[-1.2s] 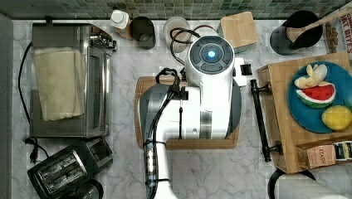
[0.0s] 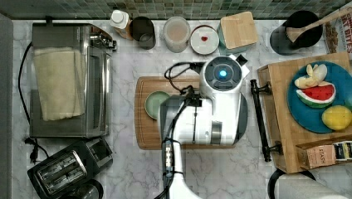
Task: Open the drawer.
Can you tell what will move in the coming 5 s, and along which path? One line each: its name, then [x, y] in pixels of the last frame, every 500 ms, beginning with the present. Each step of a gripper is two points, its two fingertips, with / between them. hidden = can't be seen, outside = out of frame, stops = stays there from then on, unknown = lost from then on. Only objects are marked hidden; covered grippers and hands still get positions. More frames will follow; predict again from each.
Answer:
wooden drawer with black handle: [305, 112] [305, 112] [305, 112] [305, 112] [305, 112] [305, 112] [305, 112] [305, 112] [302, 113] [292, 114] [272, 118]
gripper: [227, 96]/[201, 96] [254, 110]/[229, 111] [274, 127]/[248, 126] [280, 114]/[253, 115] [274, 112]/[248, 114] [270, 108]/[246, 107] [264, 112]/[240, 112] [262, 113]/[240, 116] [259, 114]/[237, 117] [246, 113]/[225, 113] [223, 118]/[202, 119]

